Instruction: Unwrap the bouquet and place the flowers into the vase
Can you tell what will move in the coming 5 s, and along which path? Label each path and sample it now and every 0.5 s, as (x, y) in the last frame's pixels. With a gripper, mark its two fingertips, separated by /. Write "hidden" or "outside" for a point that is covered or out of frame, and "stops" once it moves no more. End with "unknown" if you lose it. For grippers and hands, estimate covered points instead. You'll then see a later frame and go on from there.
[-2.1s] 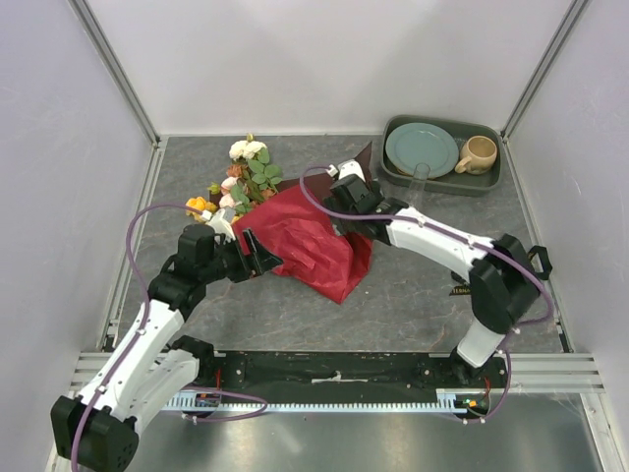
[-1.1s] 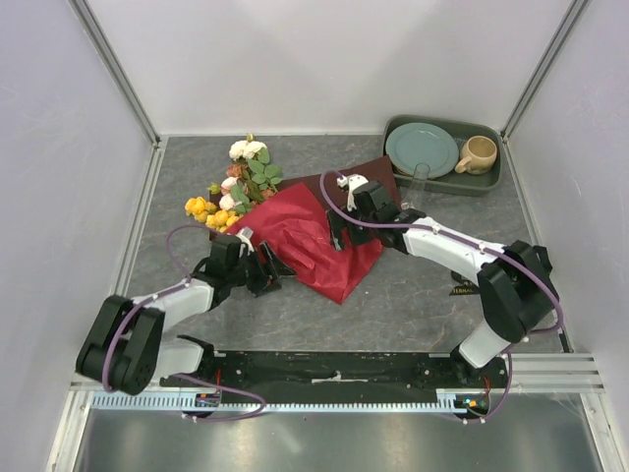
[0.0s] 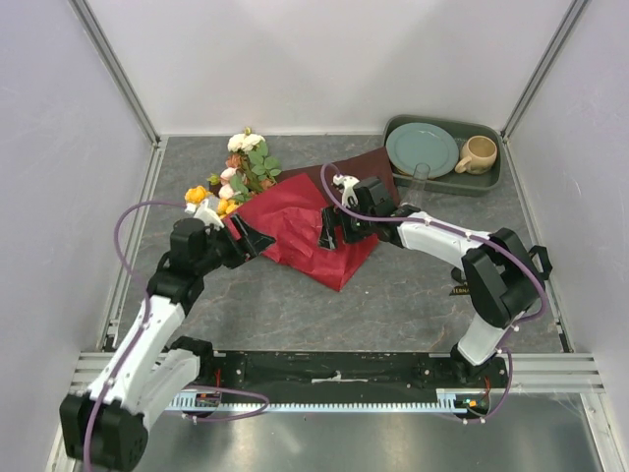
red and maroon wrapping paper: (317, 216) (319, 226) (301, 243) (297, 246) (297, 248) (299, 248) (301, 248) (305, 250) (309, 260) stops
robot's left gripper: (257, 248)/(273, 239) (229, 219)/(248, 214) (237, 228)/(255, 222) (255, 284)/(268, 272) (258, 303)/(267, 291) (258, 301)/(267, 289) (259, 298)/(267, 286) (256, 294)/(266, 279) (274, 269)/(285, 256) (274, 275)/(283, 264) (275, 291)/(283, 281)
robot's right gripper: (319, 245)/(341, 236) (273, 288)/(290, 274) (252, 316)/(272, 298) (273, 238)/(302, 231) (272, 244)/(302, 240) (308, 244)/(312, 244) (353, 255)/(357, 255) (385, 303)/(414, 303) (371, 279)/(405, 279) (322, 267)/(346, 257) (287, 228)/(296, 222)

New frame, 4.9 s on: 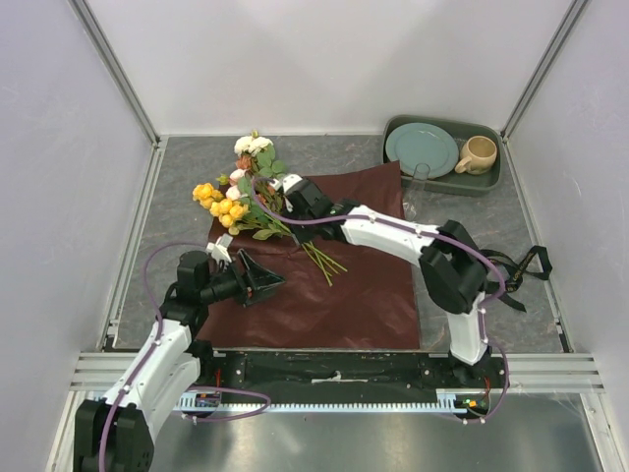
cream white flower stem: (279, 193) (279, 193) (283, 191) (286, 190) (285, 191) (286, 191) (287, 184) (367, 108) (437, 47) (440, 58) (455, 52)
robot's right gripper: (295, 236)/(303, 230) (290, 211)/(297, 207) (282, 205)/(290, 201) (287, 205)/(296, 199) (293, 191)/(310, 183) (289, 202)/(302, 196) (292, 194)/(292, 194) (316, 92)/(316, 92) (443, 39)/(443, 39) (448, 54)/(448, 54) (454, 43)/(454, 43)

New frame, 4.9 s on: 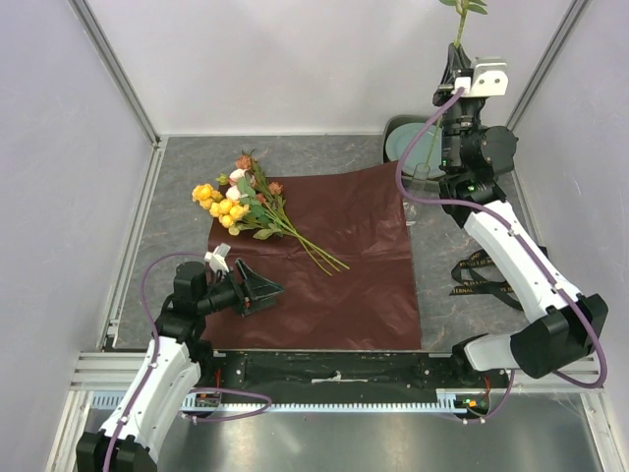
cream white flower stem: (455, 51) (454, 55) (448, 64) (444, 76) (444, 89) (442, 95) (439, 99) stops
robot's left gripper: (274, 299)/(282, 288) (273, 298)/(281, 287) (273, 299)/(281, 287) (273, 299)/(281, 287) (273, 299)/(281, 287) (273, 299)/(281, 287) (273, 299)/(281, 287) (273, 298)/(281, 286) (275, 291)/(282, 278) (293, 254)/(299, 243) (314, 248)/(319, 240)
robot's right gripper: (456, 42)/(456, 42) (455, 46)/(455, 46) (446, 55)/(446, 55) (438, 86)/(438, 86) (441, 106)/(441, 106) (436, 115)/(436, 115) (429, 124)/(434, 124) (413, 133)/(448, 134) (419, 163)/(453, 170) (398, 219)/(429, 223) (394, 239)/(424, 239)

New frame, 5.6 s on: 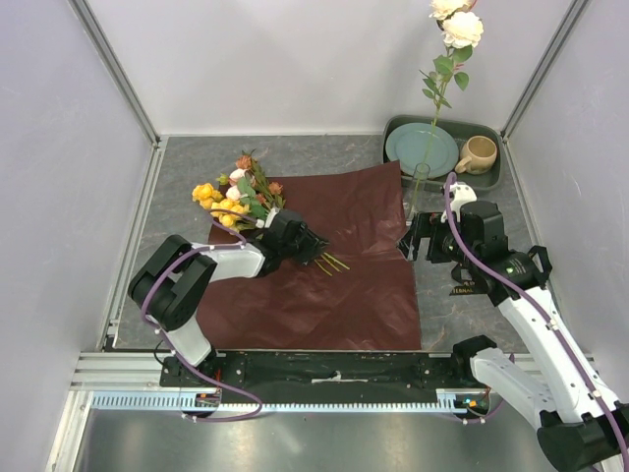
pale pink flower stem: (268, 214) (268, 214) (268, 214) (268, 214) (268, 213) (269, 208) (271, 182) (295, 182) (317, 199) (318, 204) (344, 181)
robot's left gripper: (323, 248)/(327, 242) (320, 248)/(324, 241) (320, 247)/(324, 241) (317, 239)/(320, 234) (307, 235)/(309, 231) (302, 231)/(302, 231) (300, 211)/(300, 211) (316, 241)/(316, 241) (316, 267)/(316, 267) (316, 271)/(316, 271) (314, 270)/(317, 274)
robot's right gripper: (397, 244)/(427, 242) (399, 245)/(429, 243) (399, 245)/(429, 243) (399, 245)/(429, 244) (399, 245)/(429, 244) (399, 245)/(429, 244) (400, 240)/(430, 239) (344, 234)/(360, 226) (301, 240)/(310, 234) (308, 234)/(312, 232) (317, 228)/(317, 228)

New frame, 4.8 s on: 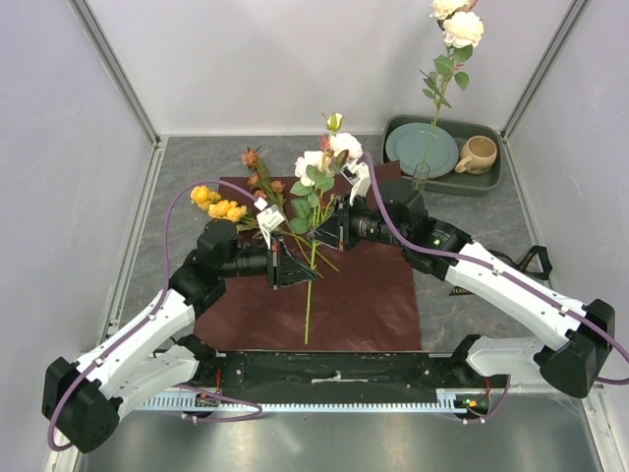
pale pink flower stem: (318, 206) (404, 124) (485, 80) (483, 80) (470, 90) (462, 104) (453, 124) (447, 135) (447, 138) stops
robot's left gripper: (316, 274)/(316, 274) (305, 263)/(313, 275) (301, 260)/(310, 271) stops
robot's right gripper: (311, 234)/(311, 234) (380, 146)/(380, 146) (481, 83)/(481, 83) (478, 86)/(478, 86) (461, 95)/(461, 95) (451, 114)/(451, 114) (441, 136)/(441, 136) (432, 148)/(434, 148) (427, 155)/(431, 155) (413, 159)/(448, 162) (417, 195)/(451, 202)

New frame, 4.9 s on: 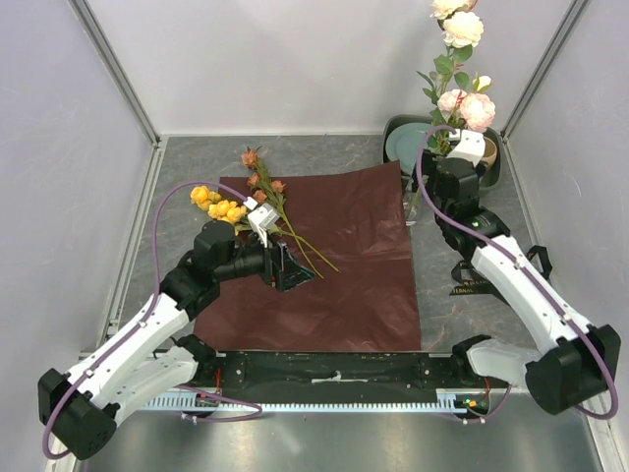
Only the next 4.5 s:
yellow flower stem: (253, 223) (253, 223) (253, 223) (253, 217) (253, 212) (253, 206) (274, 198) (312, 209) (323, 216) (322, 217)
robot's left gripper: (299, 260)/(314, 273) (286, 248)/(303, 241) (280, 243)/(287, 228) (282, 235)/(284, 222) (281, 227)/(281, 225) (278, 211)/(278, 210) (294, 219)/(294, 219) (323, 264)/(323, 264) (322, 269)/(322, 269) (322, 269)/(322, 269)
robot's right gripper: (419, 171)/(454, 179) (394, 251)/(423, 254) (391, 262)/(418, 264) (391, 260)/(419, 262) (391, 259)/(419, 260) (391, 256)/(419, 258) (379, 253)/(404, 255) (326, 245)/(344, 241) (312, 233)/(322, 231) (316, 227)/(318, 227)

